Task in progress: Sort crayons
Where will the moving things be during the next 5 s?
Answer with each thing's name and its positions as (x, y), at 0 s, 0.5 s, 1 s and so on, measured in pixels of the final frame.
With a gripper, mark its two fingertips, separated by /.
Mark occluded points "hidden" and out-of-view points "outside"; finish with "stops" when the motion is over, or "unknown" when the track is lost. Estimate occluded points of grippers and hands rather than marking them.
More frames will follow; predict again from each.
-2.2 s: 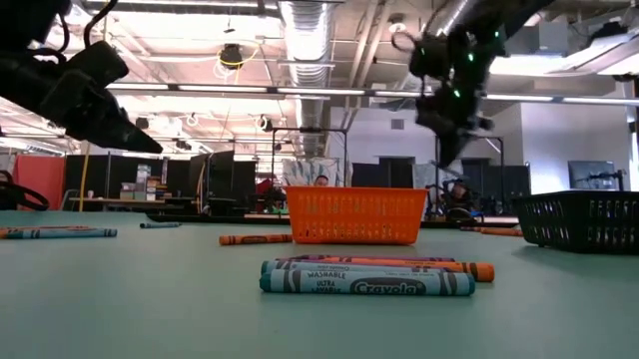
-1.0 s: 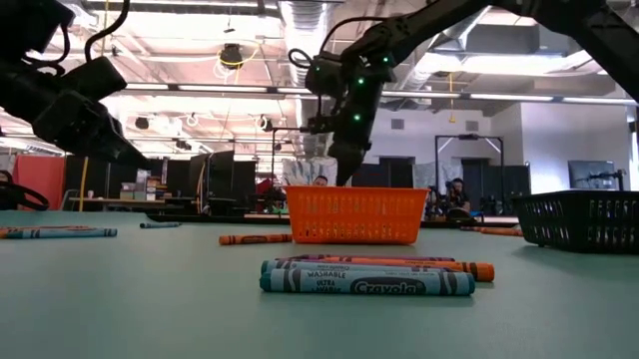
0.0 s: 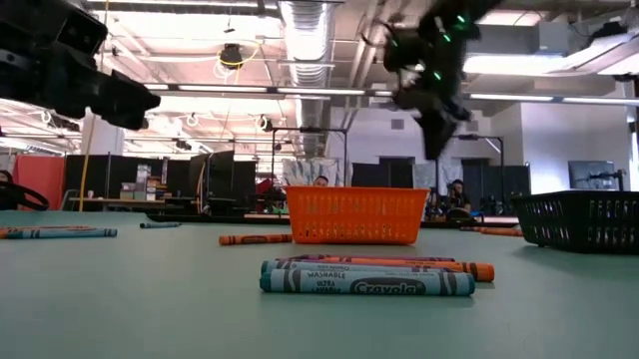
orange crayon: (501, 231) (501, 231) (501, 231) (501, 231) (501, 231) (453, 207) (392, 177) (343, 170) hidden hidden hidden
purple crayon: (372, 261) (372, 261) (372, 261) (372, 261) (372, 261) (362, 262) (348, 262) (340, 262) stops
light blue Crayola crayon: (367, 283) (367, 283) (367, 283) (367, 283) (367, 283) (352, 283) (332, 283) (321, 283) stops
light blue Crayola crayon: (359, 273) (359, 273) (359, 273) (359, 273) (359, 273) (345, 273) (328, 273) (318, 273) stops
purple crayon: (365, 268) (365, 268) (365, 268) (365, 268) (365, 268) (353, 268) (337, 268) (327, 268) stops
orange crayon: (401, 268) (401, 268) (401, 268) (401, 268) (401, 268) (390, 269) (376, 269) (367, 269) stops
robot's left gripper: (157, 100)/(141, 93) (150, 140)/(135, 136) (146, 149)/(130, 146) (146, 149)/(130, 146) (146, 149)/(130, 146) (146, 149)/(130, 146) (146, 149)/(130, 146) (146, 151)/(130, 148) stops
robot's right gripper: (427, 160)/(431, 161) (488, 220)/(495, 219) (492, 228)/(499, 226) (489, 228)/(496, 227) (498, 244)/(504, 243) (447, 213)/(447, 213) (349, 113)/(349, 113) (328, 171)/(328, 171) (329, 153)/(331, 153) (367, 99)/(365, 109) (367, 190)/(357, 192)

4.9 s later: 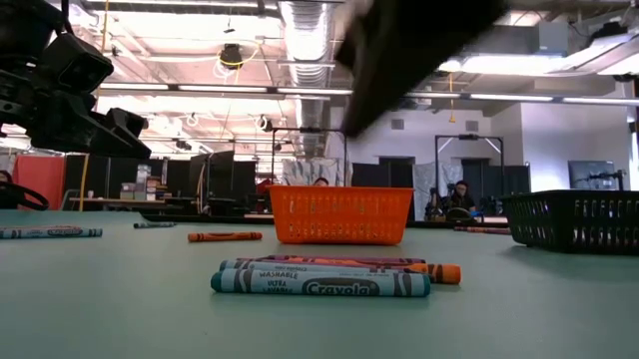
purple crayon: (340, 262) (340, 263) (340, 264) (442, 223) (544, 181) (588, 174) (593, 197) (599, 236) stops
light blue Crayola crayon: (321, 283) (320, 285) (318, 294) (316, 301) (314, 307) stops
light blue Crayola crayon: (318, 273) (316, 275) (308, 286) (307, 290) (306, 295) stops
purple crayon: (327, 268) (327, 270) (327, 278) (327, 281) stops
robot's right gripper: (358, 127)/(349, 135) (361, 231)/(353, 230) (372, 297)/(365, 291) (389, 144)/(389, 144) (572, 130)/(571, 130) (607, 172)/(607, 172) (630, 175)/(623, 170) outside outside outside outside

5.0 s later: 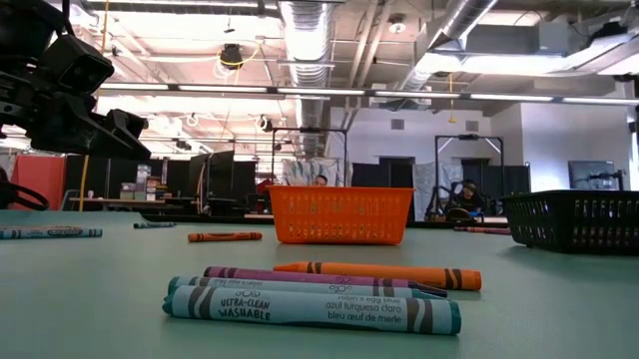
robot's left gripper: (145, 155)/(129, 152) (145, 155)/(129, 152) (145, 155)/(129, 152) (145, 155)/(129, 152) (145, 155)/(129, 152) (145, 155)/(129, 152) (145, 155)/(129, 152) (145, 156)/(130, 151) (149, 152)/(136, 144) (168, 125)/(162, 112) (173, 134)/(177, 128)
robot's right gripper: outside outside outside (592, 147)/(592, 147) (366, 173)/(366, 173) (361, 184)/(364, 184) (395, 178)/(397, 177) (529, 66)/(524, 75) (566, 79)/(554, 93) (451, 104)/(447, 109) (468, 146)/(465, 148)

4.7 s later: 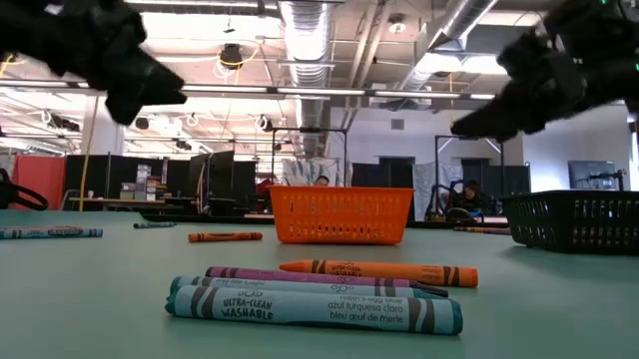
orange crayon: (40, 228) (40, 228) (40, 228) (40, 228) (40, 228) (40, 228) (40, 228) (40, 228) (40, 228) (40, 228) (140, 207)
robot's left gripper: (189, 97)/(187, 86) (147, 159)/(151, 155) (71, 203)/(76, 209) (75, 211)/(80, 216) (49, 234)/(53, 238) (75, 226)/(79, 231) (65, 224)/(71, 231) (70, 223)/(75, 230) (67, 226)/(72, 231) (57, 232)/(59, 235) (127, 212)/(127, 213)
robot's right gripper: (452, 125)/(449, 128) (467, 125)/(464, 128) (469, 107)/(466, 110) (470, 112)/(466, 115) stops

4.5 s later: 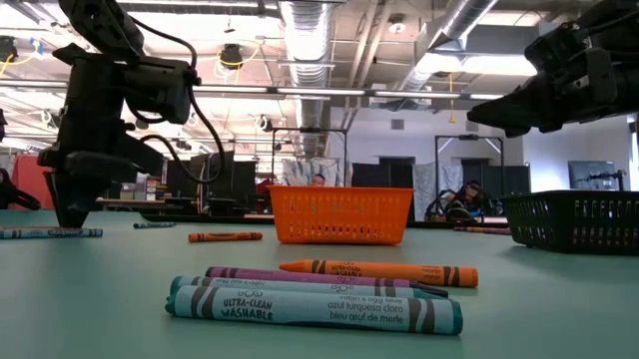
orange crayon: (40, 228) (140, 207) (240, 186) (319, 170) hidden hidden hidden hidden hidden hidden hidden
light blue crayon: (50, 233) (50, 233) (50, 233) (50, 233) (50, 233) (50, 233) (50, 233) (50, 233) (53, 233) (122, 205) (249, 160)
light blue Crayola crayon: (313, 310) (313, 310) (313, 310) (313, 310) (313, 310) (313, 310) (313, 310) (313, 310) (324, 310) (339, 306) (348, 300)
light blue Crayola crayon: (306, 296) (306, 296) (306, 296) (306, 296) (306, 296) (306, 296) (306, 296) (306, 296) (315, 296) (328, 295) (335, 292)
purple crayon: (326, 285) (326, 285) (326, 285) (326, 285) (326, 285) (326, 285) (326, 285) (326, 285) (333, 285) (344, 284) (351, 283)
orange crayon: (379, 272) (379, 272) (379, 272) (379, 272) (379, 272) (379, 272) (379, 272) (379, 272) (386, 272) (395, 272) (401, 272)
robot's left gripper: (57, 232)/(59, 235) (127, 212)/(127, 213) (309, 101)/(309, 99) (346, 148)/(347, 147) (317, 140)/(321, 134) (166, 152)/(167, 151) (79, 220)/(77, 222) (77, 227)/(77, 230) (70, 239)/(70, 241) (155, 211)/(155, 211) (285, 130)/(286, 129)
robot's right gripper: (470, 112)/(466, 115) (470, 112)/(466, 115) (470, 112)/(466, 115) (471, 111)/(466, 114) (471, 111)/(467, 114) (475, 105)/(470, 109) (476, 103)/(471, 106) stops

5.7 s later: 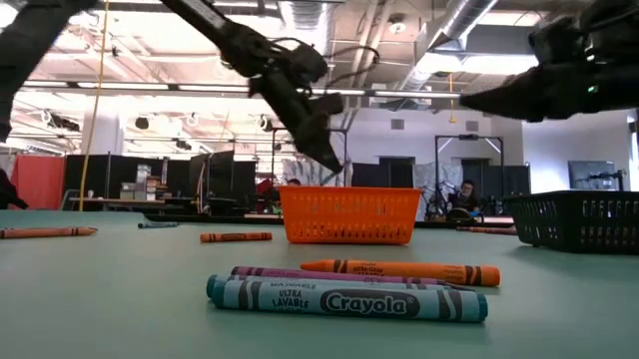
purple crayon: (491, 230) (491, 230) (491, 230) (491, 230) (491, 230) (491, 230) (491, 230) (490, 194) (524, 179) (577, 196) hidden
light blue Crayola crayon: (348, 300) (348, 300) (348, 300) (348, 300) (348, 300) (348, 300) (341, 300) (330, 301) (323, 301) stops
light blue Crayola crayon: (335, 292) (335, 292) (335, 292) (335, 292) (335, 292) (335, 292) (328, 292) (317, 292) (310, 292) stops
purple crayon: (351, 283) (351, 283) (351, 283) (351, 283) (351, 283) (351, 283) (345, 283) (336, 283) (330, 283) stops
orange crayon: (401, 272) (401, 272) (401, 272) (401, 272) (401, 272) (401, 272) (397, 272) (389, 272) stops
robot's left gripper: (341, 172)/(341, 172) (347, 195)/(347, 195) (334, 197)/(335, 199) (295, 152)/(299, 153) (287, 109)/(290, 105) (260, 108)/(263, 103) stops
robot's right gripper: (459, 101)/(458, 101) (450, 95)/(451, 95) (452, 113)/(452, 113) (464, 152)/(466, 152) (489, 189)/(492, 188) (504, 234)/(507, 232) (504, 238)/(505, 237) (481, 200)/(481, 200) (521, 167)/(521, 167) (579, 206)/(577, 205) (583, 206)/(576, 203)

